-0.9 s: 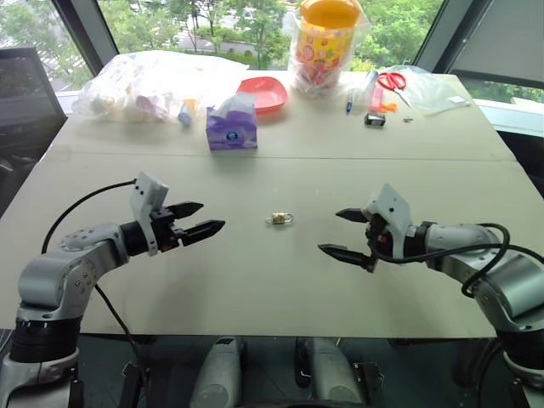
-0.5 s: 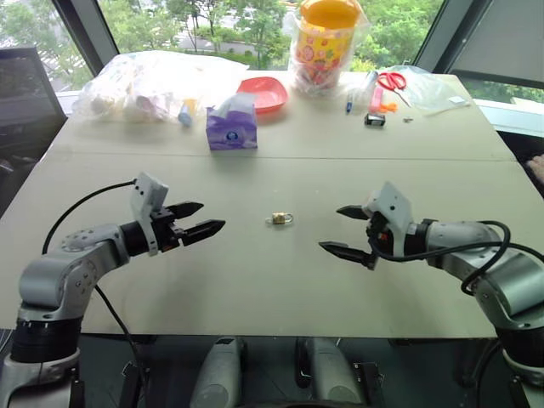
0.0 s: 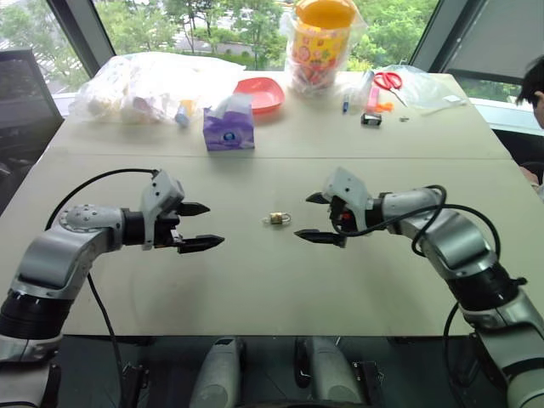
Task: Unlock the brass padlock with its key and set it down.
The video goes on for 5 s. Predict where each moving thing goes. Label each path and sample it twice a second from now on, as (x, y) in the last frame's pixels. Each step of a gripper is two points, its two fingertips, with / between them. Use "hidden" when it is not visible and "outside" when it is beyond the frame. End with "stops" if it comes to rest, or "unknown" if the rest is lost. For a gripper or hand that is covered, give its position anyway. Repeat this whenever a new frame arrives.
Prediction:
brass padlock: (279, 218) (279, 218) (284, 190) (286, 150) (280, 152) (278, 154) (277, 159) (275, 161) (273, 160) (273, 159) (271, 165)
small silver key: (267, 220) (267, 220) (272, 191) (273, 149) (266, 152) (263, 153) (263, 158) (260, 160) (258, 160) (258, 158) hidden
left gripper: (211, 209)/(225, 239) (216, 216)/(230, 246) (216, 197)/(233, 220) (225, 172)/(241, 184) (251, 153)/(259, 160) (261, 151)/(265, 155) (266, 156)/(268, 158) (259, 161)/(264, 168) (256, 159)/(266, 169) (267, 154)/(271, 159) (271, 160)/(273, 165)
right gripper: (305, 200)/(293, 233) (284, 199)/(278, 233) (283, 178)/(279, 199) (280, 141)/(277, 154) (275, 143)/(272, 158) (273, 145)/(270, 161) (272, 150)/(269, 166) (270, 152)/(267, 168) (268, 151)/(267, 168) (267, 150)/(266, 167) (280, 137)/(273, 176)

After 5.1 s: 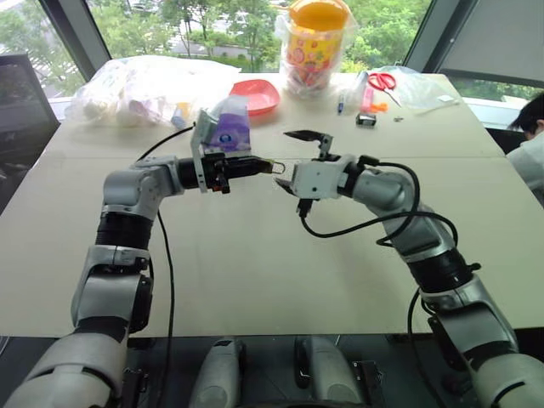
brass padlock: (271, 167) (269, 169) (272, 172) (275, 174) (284, 186) (294, 197) (304, 210) (303, 212) (302, 215) stops
left gripper: (271, 162)/(273, 167) (268, 164)/(269, 169) (271, 167)/(273, 171) (275, 171)/(276, 175) (285, 181)/(285, 185) (295, 190)/(294, 195) (307, 201)/(306, 205) (271, 199)/(275, 203) (234, 196)/(245, 200) (214, 202)/(228, 205) (212, 198)/(226, 200)
right gripper: (283, 133)/(275, 178) (295, 147)/(286, 175) (287, 159)/(283, 174) (280, 171)/(280, 175) (304, 188)/(303, 191) (327, 204)/(326, 207) (343, 221)/(342, 224) (341, 215)/(339, 218) (339, 210)/(337, 212) (341, 197)/(340, 200) (353, 180)/(352, 182)

